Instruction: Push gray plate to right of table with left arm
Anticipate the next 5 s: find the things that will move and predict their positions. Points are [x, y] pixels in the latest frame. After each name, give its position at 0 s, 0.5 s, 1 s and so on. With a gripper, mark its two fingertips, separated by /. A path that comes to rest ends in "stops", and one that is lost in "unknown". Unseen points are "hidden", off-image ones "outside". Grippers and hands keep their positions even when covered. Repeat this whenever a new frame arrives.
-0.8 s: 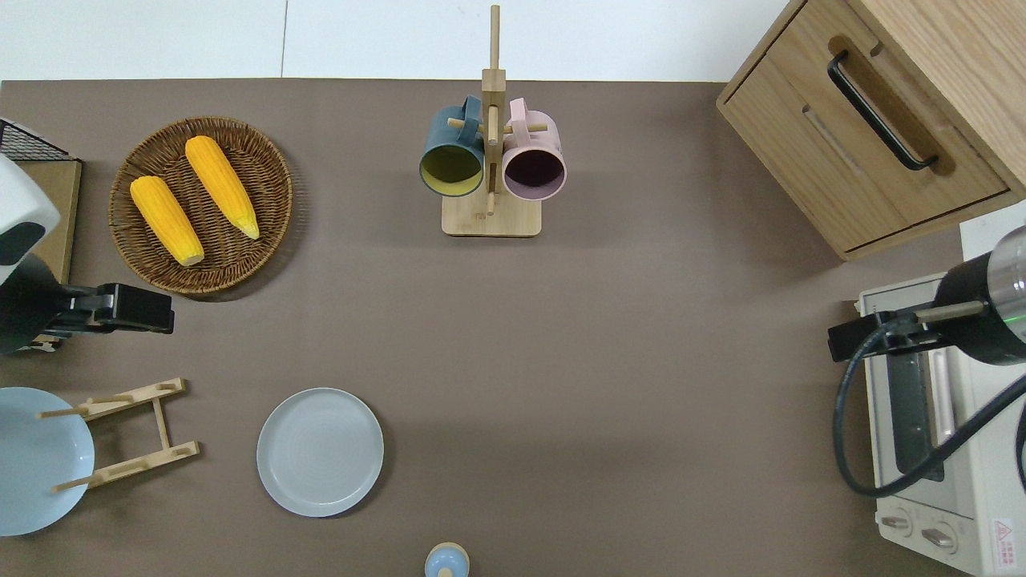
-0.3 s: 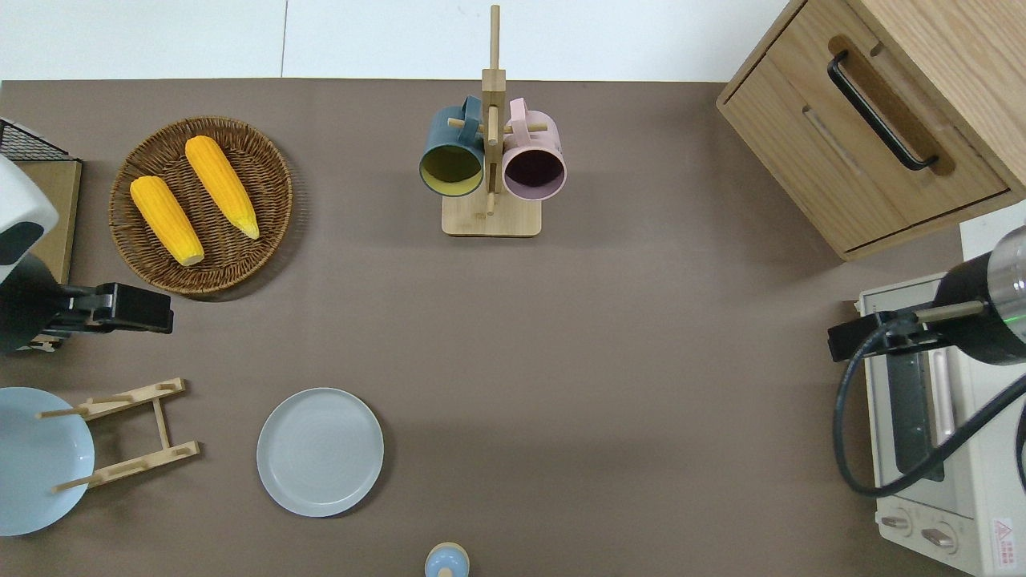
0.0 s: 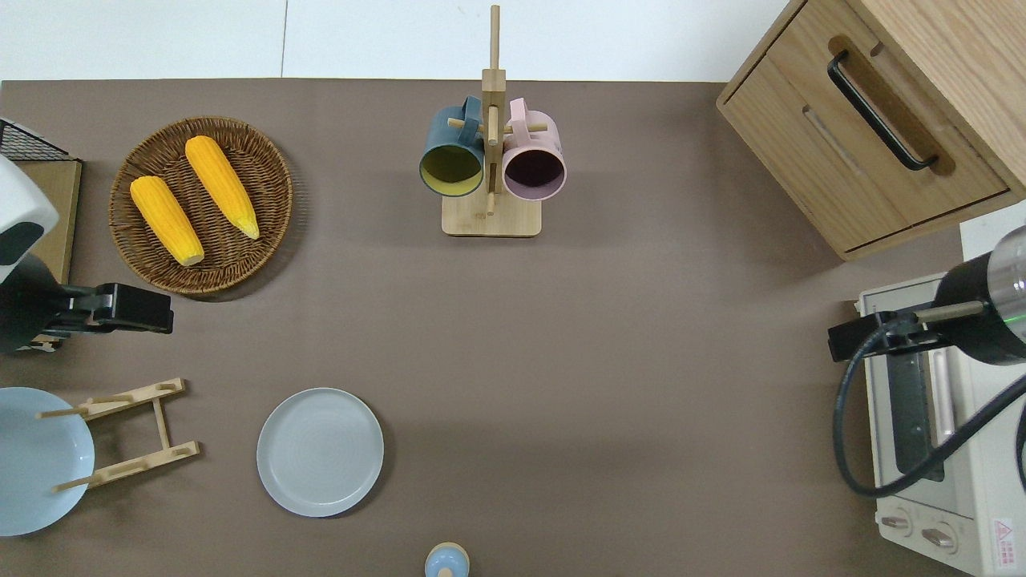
gray plate: [321, 452] [321, 452] [321, 452] [321, 452] [321, 452] [321, 452] [321, 452] [321, 452] [319, 440] [317, 434] [327, 430]
robot's left gripper: [167, 324]/[72, 329] [169, 327]/[75, 332] [196, 376]/[110, 381] [244, 424]/[173, 429] [265, 430]/[202, 435] [269, 426]/[208, 431] [278, 427]/[220, 431] [278, 432]/[245, 434] [264, 432]/[261, 432] stops

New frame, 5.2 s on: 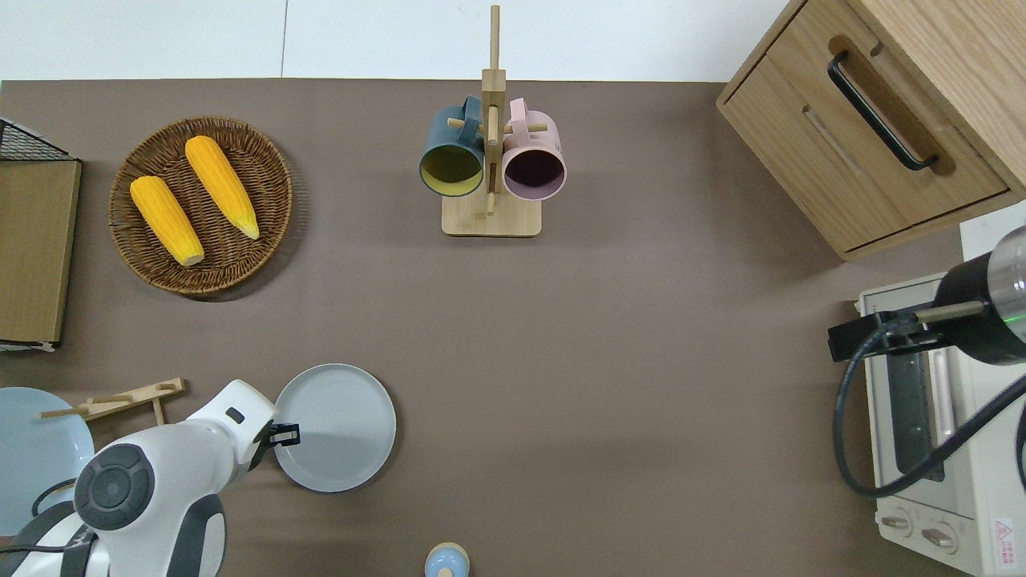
gray plate: [333, 428] [406, 416] [494, 418] [561, 407] [582, 401] stops
robot's left gripper: [278, 430]/[278, 430] [348, 426]/[347, 426] [443, 436]/[442, 437] [510, 429]/[509, 430] [530, 425]/[529, 425] [543, 415]/[517, 428] [551, 405]/[497, 428] [472, 382]/[410, 395] [349, 367]/[279, 373] [258, 350]/[180, 353] [212, 339]/[122, 343]

